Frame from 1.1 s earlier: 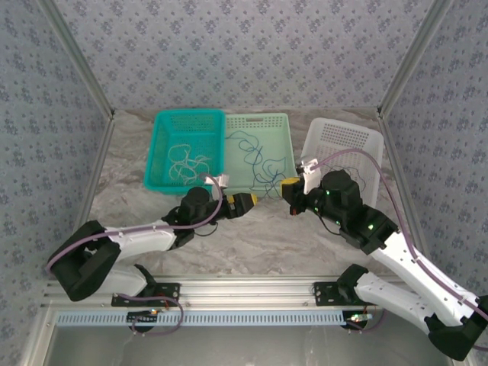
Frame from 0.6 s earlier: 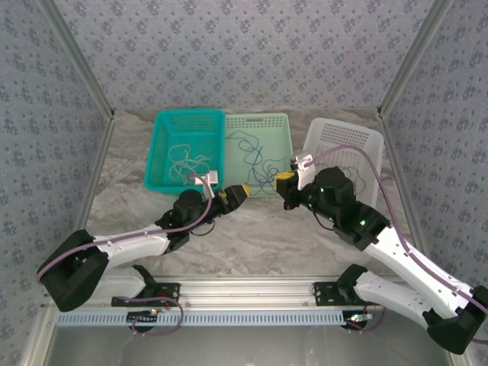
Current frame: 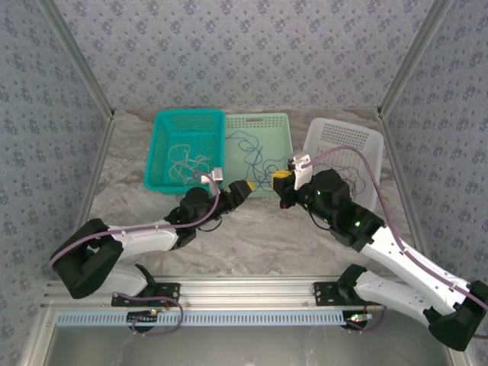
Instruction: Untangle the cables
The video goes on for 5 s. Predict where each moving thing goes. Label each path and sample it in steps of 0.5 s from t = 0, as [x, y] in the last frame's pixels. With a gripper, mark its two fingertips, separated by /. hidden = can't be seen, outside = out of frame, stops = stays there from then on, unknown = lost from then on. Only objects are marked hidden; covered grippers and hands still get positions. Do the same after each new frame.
thin black cable: [264, 176] [262, 178] [258, 184] [250, 191] [252, 178] [233, 154] [274, 159] [282, 147] [314, 129] [335, 123] [346, 124]
robot's left gripper: [247, 191]/[253, 184] [251, 184]/[252, 184] [221, 167]/[221, 167] [203, 134]/[204, 134] [204, 99]/[204, 99] [229, 94]/[229, 94] [239, 81]/[239, 81] [259, 70]/[260, 70] [299, 47]/[299, 48] [320, 54]/[320, 54] [322, 65]/[322, 65]
robot's right gripper: [273, 175]/[273, 175] [272, 176]/[272, 176] [277, 188]/[278, 187] [274, 206]/[274, 205] [274, 208]/[277, 207] [258, 204]/[279, 189] [253, 182]/[278, 167] [263, 149]/[283, 139] [307, 126]/[310, 124] [342, 132]/[344, 131] [350, 135]/[352, 135]

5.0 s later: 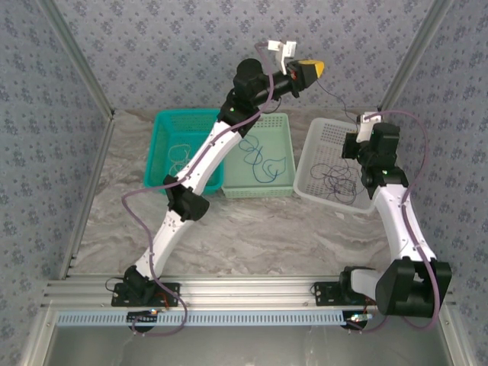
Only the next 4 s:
thin black cable: [346, 124] [341, 141] [335, 166] [332, 169] stops
robot's left gripper: [322, 65]/[322, 65] [324, 92]/[325, 92] [318, 117]/[333, 120] [296, 105]/[318, 116] [208, 134]/[234, 144] [142, 169]/[171, 170] [135, 170]/[162, 167] [136, 162]/[162, 161] [137, 162]/[163, 160]
robot's right gripper: [350, 135]/[352, 135] [347, 152]/[351, 153] [349, 161]/[359, 164] [333, 161]/[360, 165] [330, 165]/[358, 167] [326, 172]/[352, 174] stops

